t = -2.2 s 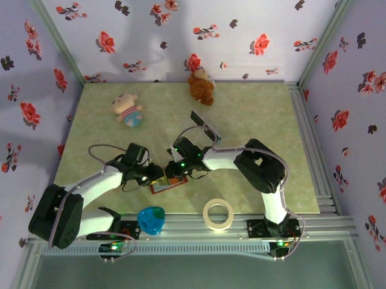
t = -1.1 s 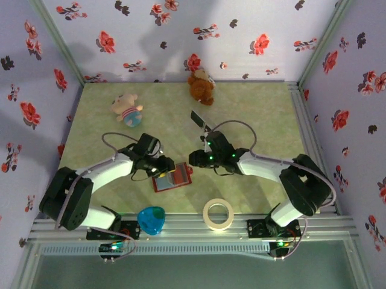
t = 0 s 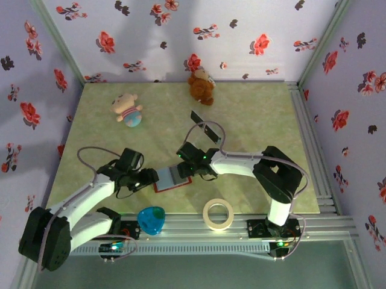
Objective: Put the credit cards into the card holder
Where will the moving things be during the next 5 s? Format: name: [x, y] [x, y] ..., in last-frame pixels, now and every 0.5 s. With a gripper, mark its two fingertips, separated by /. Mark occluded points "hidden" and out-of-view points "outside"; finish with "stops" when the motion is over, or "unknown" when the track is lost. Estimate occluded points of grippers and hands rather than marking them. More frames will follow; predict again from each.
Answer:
clear plastic card stand: [203, 129] [203, 129] [203, 129] [203, 129] [203, 129] [203, 129] hidden hidden [210, 124] [213, 122] [213, 122]
robot's left gripper: [146, 184]/[156, 179] [146, 185]/[157, 180] [152, 180]/[161, 176] [148, 173]/[158, 168] [149, 176]/[159, 171] [147, 179]/[158, 173] [146, 184]/[156, 179] [146, 186]/[156, 180] [146, 187]/[157, 181] [146, 185]/[157, 179] [156, 167]/[165, 163]
robot's right gripper: [184, 170]/[196, 166] [195, 172]/[195, 172] [192, 175]/[203, 173] [213, 123]/[232, 118] [212, 134]/[227, 123] [212, 129]/[221, 120] [213, 131]/[219, 125] [216, 133]/[221, 127] [218, 130]/[219, 128] [218, 130]/[218, 130] [213, 132]/[213, 132]

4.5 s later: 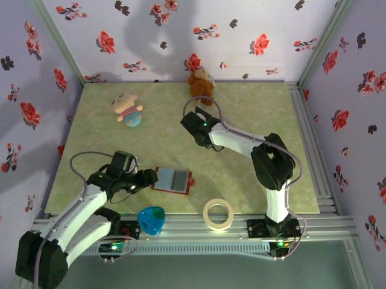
black credit card: hidden hidden hidden [176, 130] [175, 135] [175, 140] [173, 154] [171, 170] [172, 179] [175, 179] [176, 177]
robot's left gripper: [146, 185]/[157, 179] [156, 167]/[165, 163] [171, 139]/[173, 138] [172, 135]/[173, 134] [169, 139]/[171, 137] [171, 137]/[171, 137] [163, 167]/[163, 167] [163, 176]/[163, 176] [169, 176]/[169, 176] [172, 176]/[173, 176] [173, 175]/[174, 175]
robot's right gripper: [218, 130]/[218, 130] [212, 132]/[212, 132] [190, 130]/[190, 130] [186, 132]/[186, 132] [185, 142]/[185, 142] [181, 142]/[183, 143] [187, 167]/[200, 167] [190, 180]/[198, 178] [201, 173]/[201, 173] stops

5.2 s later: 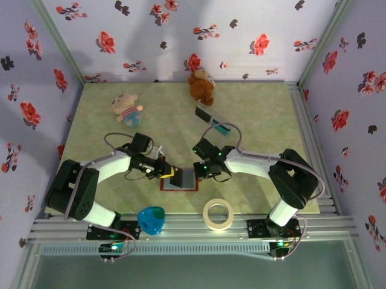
robot's left gripper: [173, 174]/[173, 174] [172, 176]/[172, 176] [174, 176]/[174, 176] [175, 179]/[176, 179] [172, 179]/[172, 178] [167, 178]/[168, 178] [168, 180]/[168, 180] [167, 181]/[167, 181] [168, 178]/[169, 177] stops
robot's right gripper: [199, 174]/[199, 174] [198, 176]/[198, 176] [197, 176]/[197, 176] [196, 175]/[196, 175] [193, 174]/[193, 174] [191, 174]/[191, 174] stops

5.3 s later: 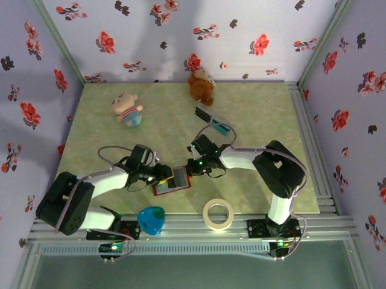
red card holder: [171, 181] [169, 181] [169, 181] [171, 181] [175, 181] [177, 181] [173, 183] [172, 184] [173, 183] [177, 180] [180, 177]
black credit card: [173, 178] [172, 179] [175, 178] [179, 178] [184, 178] [185, 178] [181, 181] [179, 181] [180, 181] [183, 179] hidden
robot's left gripper: [169, 178]/[173, 175] [163, 180]/[166, 179] [171, 180]/[172, 180] [170, 179]/[176, 177] [140, 189]/[151, 184] [144, 193]/[154, 186] [165, 180]/[171, 176] [153, 179]/[162, 173] [152, 185]/[162, 180] [165, 179]/[173, 174] [176, 169]/[185, 166]
robot's right gripper: [188, 173]/[188, 173] [186, 173]/[186, 173] [186, 173]/[186, 173] [186, 173]/[186, 173] [188, 174]/[193, 173] [196, 175]/[196, 175] [191, 177]/[191, 177] stops

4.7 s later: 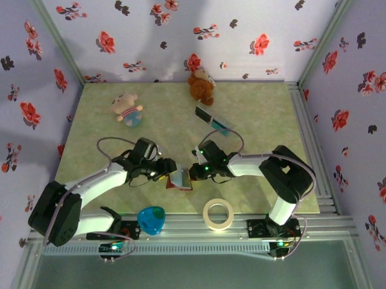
robot's left gripper: [169, 174]/[177, 169] [170, 171]/[180, 167] [167, 173]/[176, 169] [149, 185]/[160, 178] [153, 185]/[161, 180] [169, 174]/[173, 172] [176, 176]/[184, 172] [151, 168]/[162, 162] [153, 186]/[162, 181] [169, 175]/[177, 172] [185, 176]/[192, 173]

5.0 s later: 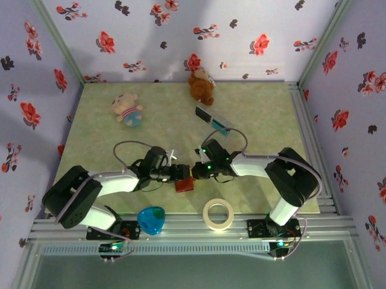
robot's left gripper: [185, 176]/[192, 173] [183, 175]/[186, 174] [183, 175]/[184, 175] [183, 175]/[184, 175] [184, 175]/[185, 175] [184, 175]/[185, 175] [184, 176]/[184, 175] [182, 177]/[182, 176] [177, 180]/[178, 180] stops
robot's right gripper: [193, 175]/[193, 175] [198, 175]/[199, 175] [199, 175]/[200, 175] [200, 175]/[200, 175] [201, 175]/[201, 175] [194, 176]/[194, 176] [188, 179]/[188, 179] [187, 179]/[187, 179] stops

